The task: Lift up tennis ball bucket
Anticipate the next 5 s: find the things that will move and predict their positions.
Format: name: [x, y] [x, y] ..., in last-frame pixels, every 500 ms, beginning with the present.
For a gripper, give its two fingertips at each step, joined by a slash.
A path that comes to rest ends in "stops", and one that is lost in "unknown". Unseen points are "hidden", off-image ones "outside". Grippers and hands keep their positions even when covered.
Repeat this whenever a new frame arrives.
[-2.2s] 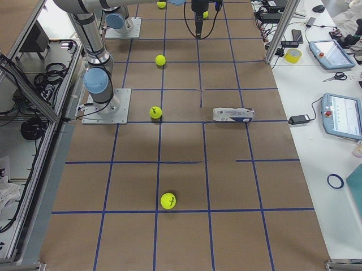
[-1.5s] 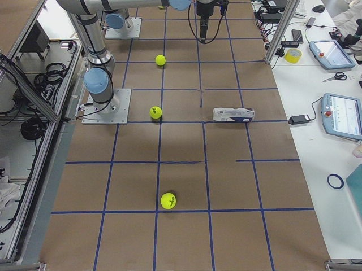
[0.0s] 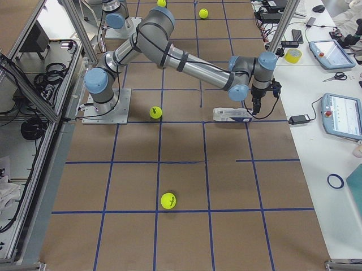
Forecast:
white tennis ball can: [234, 115] [234, 115] [234, 115] [233, 114] [231, 107] [230, 89] [227, 73] [219, 64] [209, 59] [201, 55] [201, 56]
robot's right gripper: [254, 102]/[255, 114] [250, 111]/[250, 123] [246, 112]/[246, 124] [244, 113]/[245, 124] [243, 107]/[245, 115] [239, 82]/[245, 88] [231, 63]/[239, 66] [213, 51]/[222, 52] [202, 51]/[210, 52] [197, 50]/[206, 50] [194, 49]/[207, 49]

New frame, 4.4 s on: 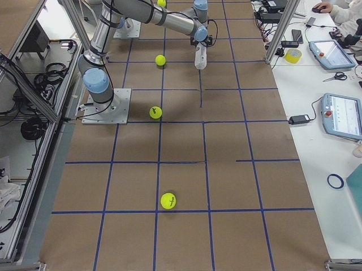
white tennis ball can: [201, 55] [201, 56] [200, 56] [200, 56] [200, 56] [200, 56] [201, 56] [201, 56] [201, 56] [207, 45] [213, 34]
robot's left gripper: outside outside outside outside [197, 12]/[197, 14] [200, 32]/[201, 31] [203, 40]/[204, 39] [204, 46]/[206, 43] [206, 47]/[207, 45] [209, 40]/[209, 40] [217, 24]/[217, 24]
robot's right gripper: [197, 50]/[206, 50] [194, 50]/[206, 50] [199, 45]/[211, 45] [208, 42]/[222, 45] [207, 36]/[218, 44] [194, 26]/[198, 38] [192, 27]/[192, 39] [193, 30]/[194, 41] stops

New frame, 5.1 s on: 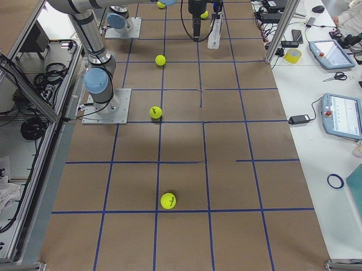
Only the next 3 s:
robot's left gripper: [218, 20]/[218, 20] [219, 18]/[219, 18] [218, 25]/[218, 25] [218, 26]/[218, 29] [216, 11]/[215, 20] outside/[195, 3] outside

